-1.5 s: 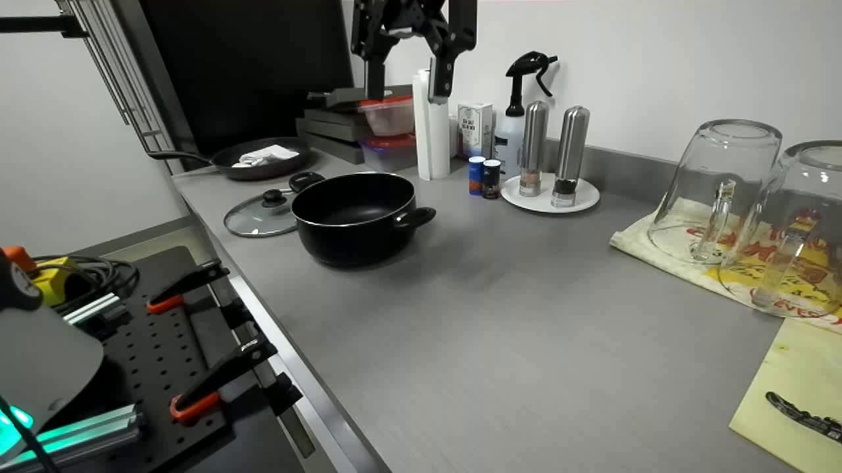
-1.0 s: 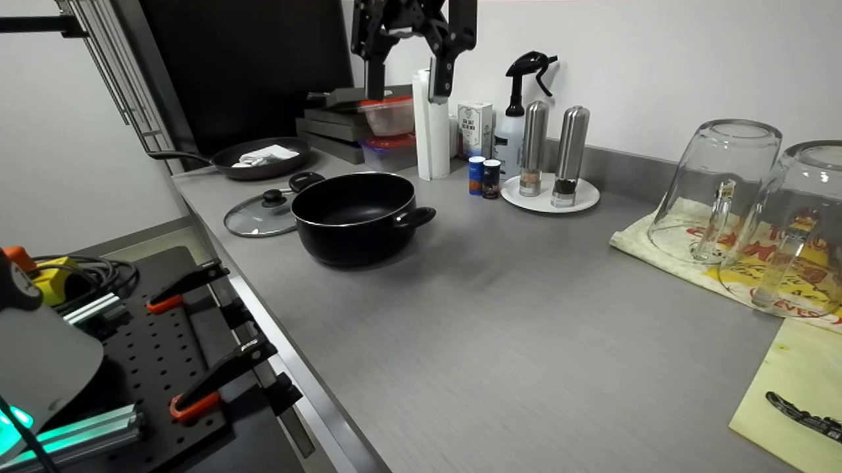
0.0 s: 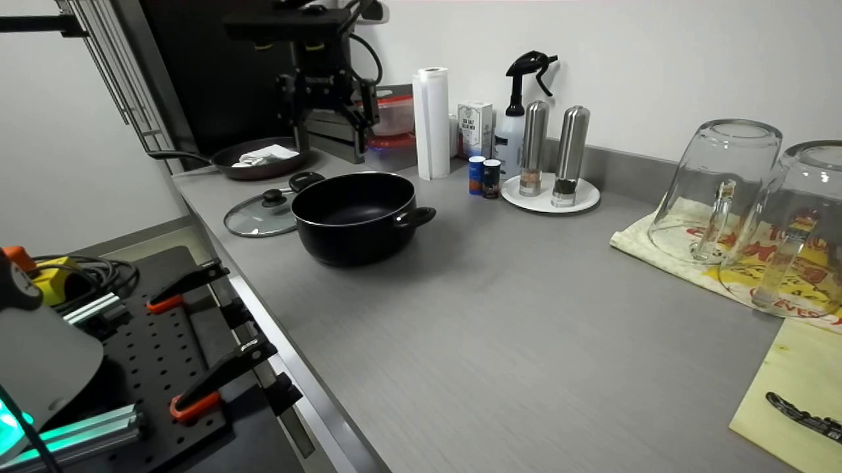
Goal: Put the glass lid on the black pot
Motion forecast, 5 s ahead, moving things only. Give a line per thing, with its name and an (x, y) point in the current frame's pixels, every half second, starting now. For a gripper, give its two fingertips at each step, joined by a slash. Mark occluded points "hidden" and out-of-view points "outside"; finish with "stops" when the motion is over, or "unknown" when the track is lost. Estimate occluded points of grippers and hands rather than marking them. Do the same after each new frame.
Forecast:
glass lid with black knob: (268, 213) (268, 213) (268, 213) (268, 213) (268, 213) (268, 213) (270, 212) (281, 207) (273, 188) (264, 168) (271, 155)
gripper: (362, 157)/(309, 153) (324, 156)/(274, 160) (295, 165)/(251, 172) (273, 164)/(232, 173) (258, 172)/(221, 182) (276, 185)/(244, 195) (295, 193)/(267, 203) (293, 189)/(277, 195) (288, 183)/(272, 190) (266, 152)/(251, 160) (277, 135)/(261, 143)

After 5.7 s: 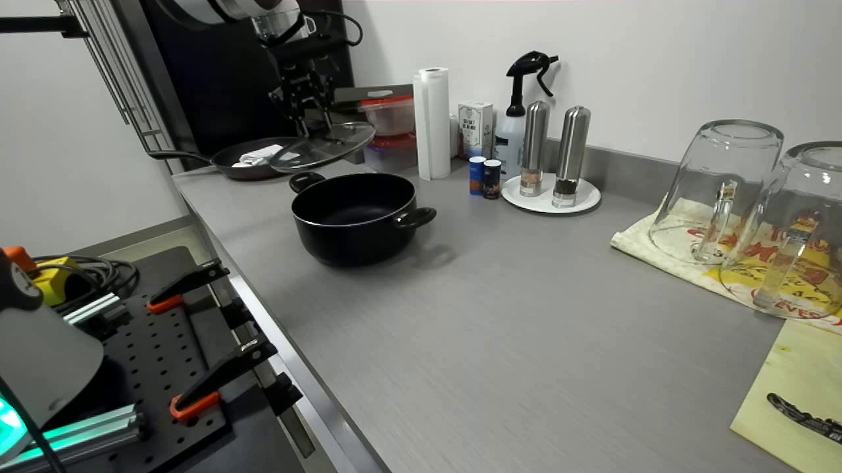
glass lid with black knob: (321, 147) (351, 153) (362, 165) (361, 183) (357, 190) stops
gripper: (327, 127)/(309, 134) (359, 131)/(337, 137) (375, 144)/(351, 149) (371, 163)/(347, 168) (367, 170)/(343, 175) stops

